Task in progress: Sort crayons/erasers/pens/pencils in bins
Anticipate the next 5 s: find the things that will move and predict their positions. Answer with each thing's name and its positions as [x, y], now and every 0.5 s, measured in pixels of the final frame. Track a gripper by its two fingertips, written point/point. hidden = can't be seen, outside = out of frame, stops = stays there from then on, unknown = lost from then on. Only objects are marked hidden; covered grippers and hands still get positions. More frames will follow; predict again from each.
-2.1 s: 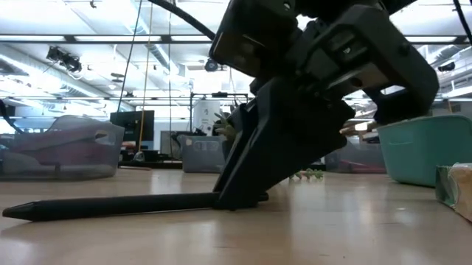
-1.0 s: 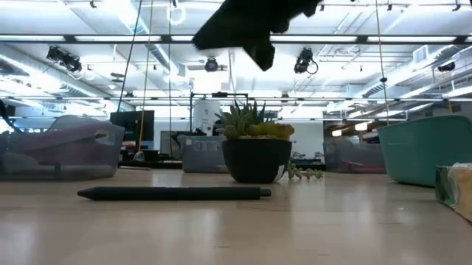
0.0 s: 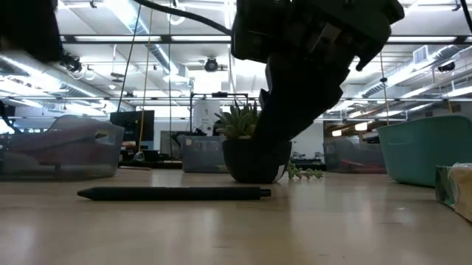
black pen: [174, 194] [174, 194] [174, 194] [173, 194] [171, 194] [171, 194] [171, 194] [172, 194] [175, 197] [213, 196] [223, 195]
robot's left gripper: [54, 59]/[54, 55] [116, 138]/[117, 137] [129, 180]/[131, 178] [128, 181]/[130, 179] [124, 182]/[125, 180] [111, 184]/[112, 182] [125, 166]/[126, 164] [143, 160]/[144, 158] [109, 198]/[110, 198] [69, 153]/[69, 152] [133, 113]/[134, 111]
robot's right gripper: [249, 158]/[248, 162] [254, 139]/[252, 145] [242, 137]/[243, 142] [242, 137]/[244, 142] [239, 135]/[240, 140] [249, 164]/[247, 166] [240, 182]/[240, 182] [242, 205]/[242, 203] [259, 222]/[257, 221] [291, 152]/[291, 153] [325, 176]/[317, 178]

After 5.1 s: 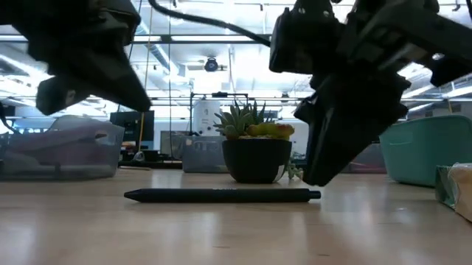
black pen: [223, 195] [211, 195] [214, 193] [193, 193] [176, 194] [176, 194] [176, 194] [203, 205] [225, 207] [200, 203] [176, 199]
robot's left gripper: [146, 108]/[147, 107] [149, 111]/[150, 109] [147, 111]/[149, 108] [81, 136]/[81, 133] [84, 143]/[84, 140] [93, 148]/[95, 142] outside outside outside outside outside
robot's right gripper: [319, 183]/[311, 183] [314, 205]/[306, 203] [306, 226]/[306, 226] [289, 203]/[289, 203] [257, 165]/[256, 168] [259, 179]/[257, 180] [267, 167]/[262, 174] [251, 163]/[247, 166] [282, 177]/[260, 174] [281, 187]/[258, 184] [277, 199]/[255, 195]

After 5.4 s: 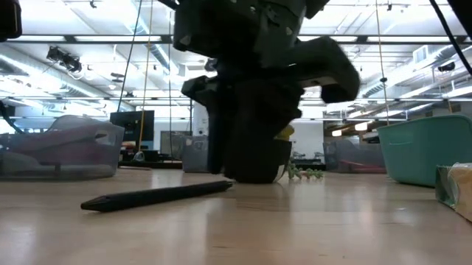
black pen: [156, 197] [156, 197] [157, 196] [168, 194] [173, 192] [171, 188] [179, 193] [181, 194] [178, 194] [197, 201] [220, 210]
robot's left gripper: outside outside [0, 132]/outside outside outside [19, 132]/[18, 129] [14, 128]/[14, 124] [46, 128]/[46, 124] [48, 126]/[49, 123] stops
robot's right gripper: [230, 176]/[214, 172] [214, 172]/[202, 169] [231, 202]/[216, 198] [245, 204]/[244, 204] [238, 145]/[238, 145] [277, 190]/[267, 189] [241, 155]/[238, 156] [204, 160]/[208, 161] [218, 185]/[223, 184] [218, 185]/[224, 185] [242, 189]/[247, 189]

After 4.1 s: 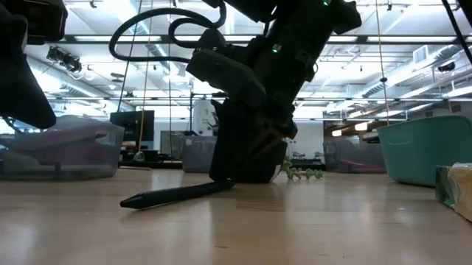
black pen: [178, 194] [201, 203] [225, 211] [248, 218] [274, 222] [295, 224] [300, 224] [295, 223] [282, 220] [276, 219] [271, 218]
robot's left gripper: [48, 125]/[49, 122] [48, 124]/[49, 121] [48, 123]/[49, 120] [58, 78]/[58, 71] [111, 102]/[114, 89] [160, 118]/[165, 99] [301, 125]/[319, 97] [330, 253]/[353, 249] outside [218, 204]/[232, 207] [168, 186]/[176, 192]
robot's right gripper: [219, 186]/[225, 186] [221, 186]/[226, 186] [251, 191]/[255, 190] [303, 203]/[304, 200] [310, 196]/[311, 194] [315, 197]/[315, 195] [319, 199]/[318, 196] [319, 198]/[318, 196] [314, 197]/[314, 195] [315, 212]/[317, 209] [317, 221]/[319, 218]

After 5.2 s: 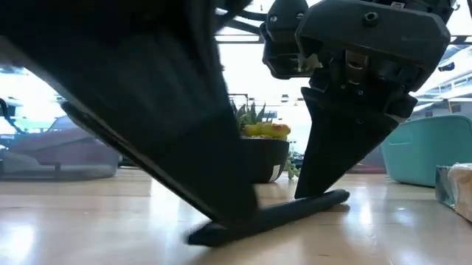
black pen: [268, 218] [272, 217] [291, 216] [296, 163] [283, 73] [247, 56] [216, 119] hidden hidden hidden hidden
robot's left gripper: [224, 201]/[247, 204] [216, 234]/[235, 243] outside [244, 202]/[250, 202] [244, 54]/[248, 52] [226, 45]/[228, 45] [201, 117]/[202, 117] [192, 132]/[201, 131] [176, 108]/[186, 106] [135, 133]/[146, 133] [145, 142]/[163, 141]
robot's right gripper: [314, 219]/[316, 217] [310, 217]/[312, 214] [303, 169]/[306, 170] outside/[303, 6] outside outside outside outside [325, 14]/[329, 18] [321, 27]/[324, 31] [322, 27]/[324, 31]

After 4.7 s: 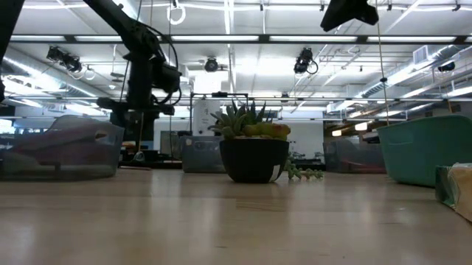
brown pencil with eraser: [135, 168] [135, 168] [135, 168] [135, 168] [125, 167] [128, 162] [150, 163] [161, 166] [172, 168] [175, 169] [177, 170]
robot's left gripper: [126, 140]/[141, 141] [136, 149]/[156, 150] [134, 163]/[153, 165] [135, 170]/[149, 171] [129, 170]/[132, 170] [123, 158]/[125, 159] [139, 138]/[139, 138] [163, 139]/[171, 138] [161, 159]/[175, 157] [177, 159]/[190, 156] [171, 153]/[184, 150]
robot's right gripper: [322, 28]/[324, 31] [322, 27]/[324, 30] [322, 26]/[324, 30] [322, 27]/[324, 31] [322, 29]/[324, 32] [322, 29]/[323, 32] [322, 36]/[323, 38] [318, 39]/[319, 42] [311, 42]/[314, 45] stops

